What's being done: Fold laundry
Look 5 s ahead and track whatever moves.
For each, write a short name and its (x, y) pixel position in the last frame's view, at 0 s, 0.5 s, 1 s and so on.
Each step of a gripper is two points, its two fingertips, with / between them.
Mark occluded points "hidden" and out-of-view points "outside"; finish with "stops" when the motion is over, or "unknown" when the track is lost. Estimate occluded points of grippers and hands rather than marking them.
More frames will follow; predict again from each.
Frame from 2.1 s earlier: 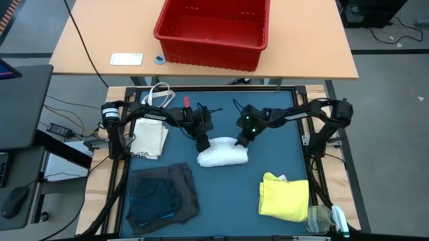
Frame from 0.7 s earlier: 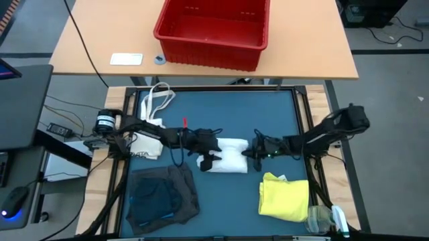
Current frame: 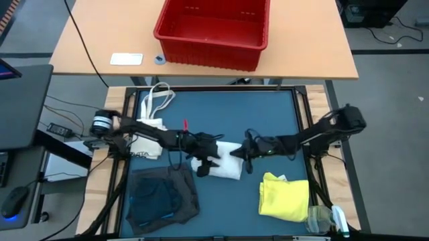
yellow cloth: (284, 198) (284, 198) (283, 198) (280, 193) (268, 168) (266, 164) (267, 164) (266, 154) (248, 149) (224, 158) (217, 158)
robot's left gripper: (219, 158)/(218, 166) (220, 157)/(220, 164) (216, 160)/(215, 169) (214, 161)/(214, 170) (207, 148)/(207, 157) (207, 140)/(208, 148) (206, 141)/(208, 149) (206, 141)/(208, 149) (202, 140)/(203, 148) (194, 142)/(193, 151) (202, 152)/(202, 161)
robot's right gripper: (230, 154)/(230, 154) (235, 162)/(235, 162) (272, 189)/(272, 187) (271, 190)/(271, 189) (259, 160)/(259, 159) (267, 153)/(272, 146) (260, 161)/(264, 155) (269, 147)/(270, 146) (251, 144)/(251, 143) (219, 156)/(219, 155) (211, 153)/(211, 151)

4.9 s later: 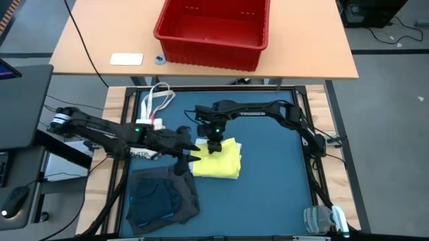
red plastic bin: (213, 28) (213, 28) (213, 28) (213, 28) (213, 28) (213, 28) (215, 33) (225, 50) (226, 65) (224, 72) (224, 76)
robot's left gripper: (200, 150)/(200, 158) (204, 158)/(205, 166) (200, 156)/(201, 164) (199, 151)/(199, 159) (192, 84)/(196, 92) (176, 50)/(182, 56) (175, 55)/(181, 61) (184, 58)/(190, 64) (189, 58)/(194, 65) (197, 81)/(201, 87) (207, 99)/(209, 103)
robot's right gripper: (210, 154)/(210, 152) (220, 141)/(222, 133) (216, 152)/(218, 148) (217, 153)/(218, 150) (222, 97)/(225, 92) (224, 49)/(230, 38) (230, 57)/(233, 52) (249, 77)/(250, 73) (256, 110)/(256, 104) (249, 115)/(248, 108) (262, 87)/(266, 80)

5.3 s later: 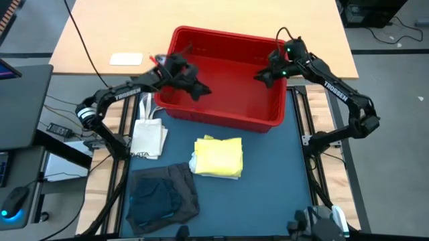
white towel: (216, 159) (216, 159) (216, 159) (216, 159) (216, 159) (214, 159) (213, 158) (213, 157) (216, 132) (219, 110) (223, 106)
yellow cloth: (219, 157) (219, 157) (219, 157) (219, 157) (219, 157) (217, 155) (216, 154) (217, 153) (218, 126) (221, 104) (225, 101)
robot's left gripper: (209, 90)/(212, 94) (198, 97)/(201, 101) (189, 136)/(193, 140) (187, 152)/(194, 157) (197, 154)/(204, 158) (198, 154)/(205, 158) (201, 156)/(208, 159) (210, 154)/(211, 156) (211, 143)/(210, 144) (211, 93)/(213, 96) (220, 74)/(222, 75)
robot's right gripper: (253, 78)/(257, 74) (248, 87)/(249, 81) (240, 114)/(241, 109) (235, 156)/(241, 153) (238, 163)/(247, 160) (233, 159)/(244, 160) (220, 159)/(228, 161) (221, 156)/(223, 156) (225, 145)/(226, 146) (228, 100)/(230, 100) (235, 77)/(238, 78)

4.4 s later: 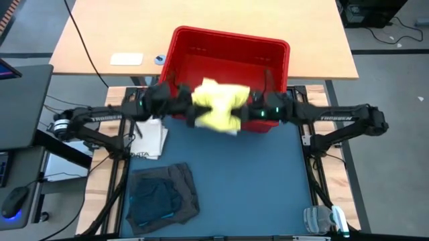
white towel: (218, 111) (222, 107) (226, 102) (231, 98) (231, 99) (238, 103) (247, 106) stops
yellow cloth: (220, 105) (225, 102) (229, 99) (234, 96) (235, 97) (241, 102) (251, 104) stops
robot's left gripper: (214, 109)/(214, 112) (219, 71)/(221, 73) (218, 90)/(222, 92) (210, 89)/(216, 90) (210, 70)/(214, 71) (206, 63)/(210, 65) (199, 69)/(202, 71) (175, 109)/(180, 113) (168, 167)/(172, 171) (135, 191)/(144, 198) (149, 191)/(160, 196)
robot's right gripper: (225, 114)/(227, 114) (235, 75)/(238, 75) (236, 96)/(244, 96) (248, 96)/(258, 96) (221, 85)/(225, 82) (218, 103)/(222, 99) (234, 97)/(237, 91) (225, 93)/(228, 88) (208, 144)/(210, 137) (201, 166)/(204, 162) (204, 170)/(207, 167)

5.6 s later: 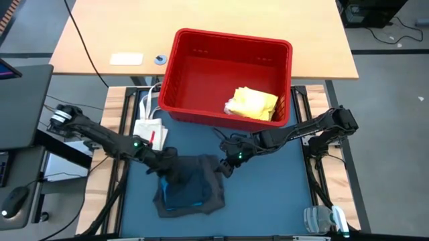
dark blue garment: (185, 188) (186, 187) (186, 187) (186, 187) (186, 186) (188, 177) (188, 157) (191, 128) (199, 112) (207, 97) (209, 90)
dark grey garment: (190, 186) (190, 186) (190, 186) (190, 187) (190, 187) (192, 184) (192, 165) (193, 136) (202, 117) (211, 99) (214, 91)
robot's left gripper: (174, 176)/(183, 182) (156, 176)/(166, 182) (162, 180)/(172, 181) (165, 179)/(175, 181) (176, 178)/(182, 180) (187, 173)/(188, 174) (191, 155)/(192, 156) (189, 115)/(190, 116) (200, 74)/(201, 74) (205, 78)/(207, 78) (195, 77)/(199, 79)
robot's right gripper: (216, 171)/(220, 167) (211, 157)/(219, 152) (214, 170)/(224, 164) (205, 180)/(217, 176) (199, 186)/(207, 185) (201, 180)/(203, 180) (201, 165)/(203, 165) (205, 128)/(206, 129) (215, 83)/(216, 84) (224, 84)/(225, 85) (228, 83)/(237, 84)

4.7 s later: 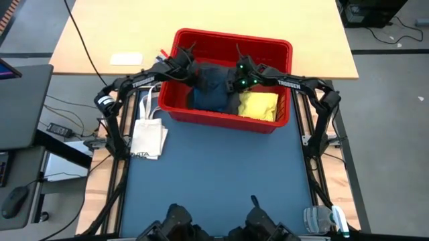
yellow cloth: (257, 106) (256, 106) (255, 106) (255, 106) (255, 85) (248, 57) stops
red plastic bin: (227, 80) (227, 80) (227, 80) (227, 80) (227, 62) (220, 38) stops
dark blue garment: (210, 90) (208, 90) (205, 90) (204, 90) (204, 76) (200, 53) (198, 51) stops
dark grey garment: (214, 91) (213, 92) (212, 92) (212, 92) (212, 77) (206, 54) stops
robot's left gripper: (202, 84)/(205, 85) (189, 71)/(194, 73) (180, 115)/(179, 119) (192, 146)/(192, 146) (206, 119)/(206, 119) (197, 81)/(197, 81) (195, 77)/(195, 77) (197, 113)/(197, 113) (183, 138)/(183, 138) (171, 142)/(171, 142) (165, 135)/(165, 135)
robot's right gripper: (224, 91)/(228, 91) (233, 78)/(244, 80) (244, 120)/(246, 113) (257, 155)/(258, 149) (258, 108)/(259, 106) (255, 70)/(256, 70) (247, 77)/(247, 77) (240, 105)/(240, 105) (247, 130)/(247, 130) (257, 139)/(257, 139) (265, 131)/(265, 131)

